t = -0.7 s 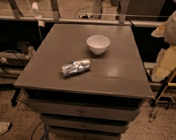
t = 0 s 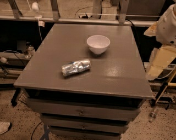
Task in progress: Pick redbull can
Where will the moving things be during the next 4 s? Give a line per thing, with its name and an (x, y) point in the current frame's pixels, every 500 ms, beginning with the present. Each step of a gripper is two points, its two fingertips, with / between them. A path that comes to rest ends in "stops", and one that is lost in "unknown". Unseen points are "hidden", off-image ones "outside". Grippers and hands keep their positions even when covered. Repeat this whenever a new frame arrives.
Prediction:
silver redbull can: (76, 68) (76, 68) (76, 68) (76, 68) (76, 68) (76, 67) (76, 66) (77, 56) (78, 46)
robot gripper: (145, 34)/(150, 78) (112, 37)/(126, 75) (78, 40)/(101, 72) (69, 48)/(93, 74) (67, 54)/(90, 76) (71, 59)/(87, 75) (78, 61)/(85, 71) (80, 52)/(86, 62) (82, 42)/(88, 54)

